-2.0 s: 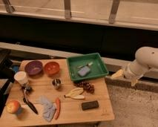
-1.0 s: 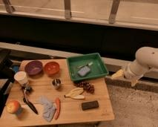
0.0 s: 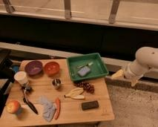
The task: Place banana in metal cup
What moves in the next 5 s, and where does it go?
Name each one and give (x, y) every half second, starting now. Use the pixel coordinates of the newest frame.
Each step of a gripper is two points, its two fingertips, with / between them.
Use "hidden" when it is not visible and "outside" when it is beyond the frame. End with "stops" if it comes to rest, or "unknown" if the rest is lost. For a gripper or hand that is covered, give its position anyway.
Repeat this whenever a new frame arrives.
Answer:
robot's right gripper: (114, 78)/(133, 84) (112, 76)/(130, 81) (97, 73)/(115, 76) (89, 74)/(106, 75) (87, 75)/(104, 76) (78, 80)/(95, 81) (72, 85)/(88, 84) (72, 85)/(88, 84) (67, 85)/(83, 84) (66, 87)/(82, 86) (66, 90)/(81, 89)

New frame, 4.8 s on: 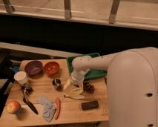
yellow peeled banana: (76, 94) (76, 94) (75, 94) (76, 94) (76, 90) (72, 78) (69, 75) (65, 75) (61, 77) (56, 79) (57, 81)
robot's right gripper: (66, 89)/(82, 88) (66, 91)/(82, 90) (68, 93)/(79, 93) (72, 92)/(74, 92) (73, 88)/(74, 88) (69, 75)/(70, 75) (66, 73)/(67, 73) (62, 73)/(63, 73) (58, 74)/(59, 74) (53, 77)/(54, 77) (50, 81)/(57, 80)

